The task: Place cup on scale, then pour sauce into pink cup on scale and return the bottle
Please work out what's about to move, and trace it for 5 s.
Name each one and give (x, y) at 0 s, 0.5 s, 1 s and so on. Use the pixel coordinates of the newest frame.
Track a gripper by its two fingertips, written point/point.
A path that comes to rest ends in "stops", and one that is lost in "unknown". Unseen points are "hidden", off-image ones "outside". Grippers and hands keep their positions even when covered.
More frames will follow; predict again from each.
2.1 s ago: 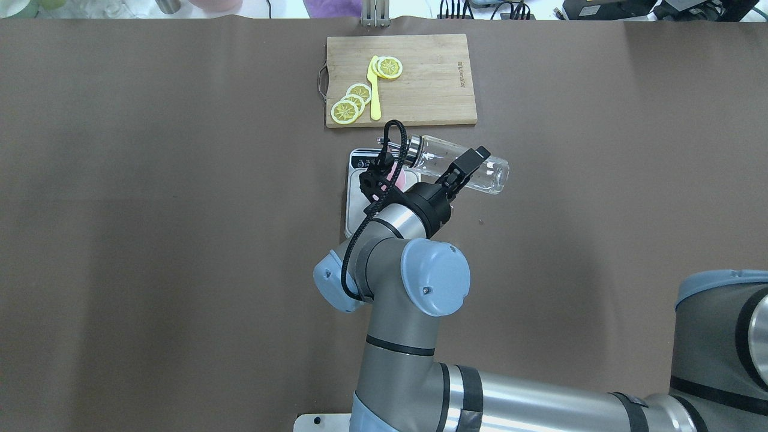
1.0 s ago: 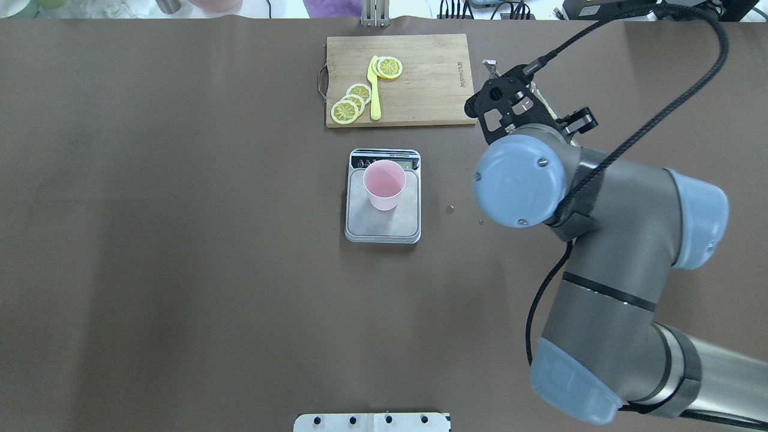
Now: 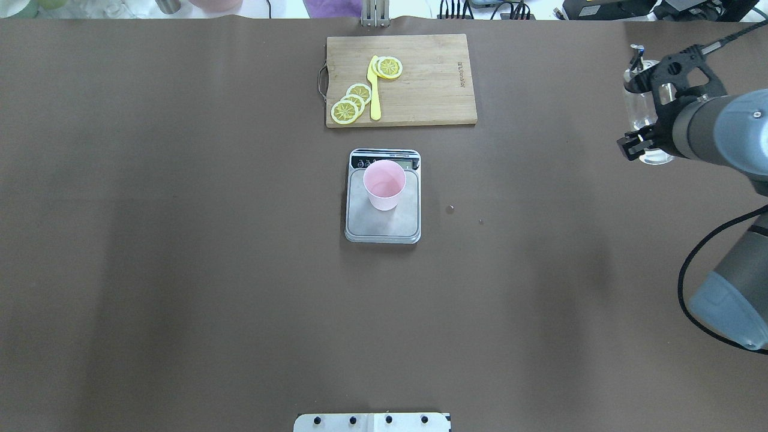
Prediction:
clear glass sauce bottle: (646, 113) (713, 117) (747, 125) (757, 132) (757, 132) (747, 137) (737, 144) (738, 150) (738, 154) (735, 156) (732, 158)
robot's right gripper: (649, 139)/(687, 122) (697, 140)/(732, 127) (727, 143)/(760, 135) (733, 141)/(765, 138) (736, 137)/(767, 137) (721, 142)/(753, 142) (709, 149)/(741, 150) (713, 154)/(745, 154) (714, 157)/(745, 157) (709, 160)/(740, 160) (705, 161)/(736, 162)

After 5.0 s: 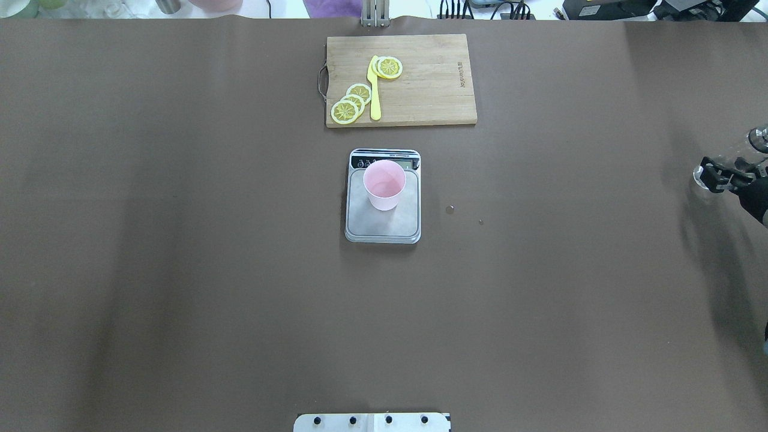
robot's right gripper: (705, 161)/(736, 162) (703, 162)/(734, 162) (701, 163)/(732, 164) (700, 165)/(730, 165) (698, 168)/(730, 168) (693, 171)/(735, 171) (692, 173)/(735, 172) (710, 184)/(753, 183) (743, 205)/outside (753, 210)/outside outside

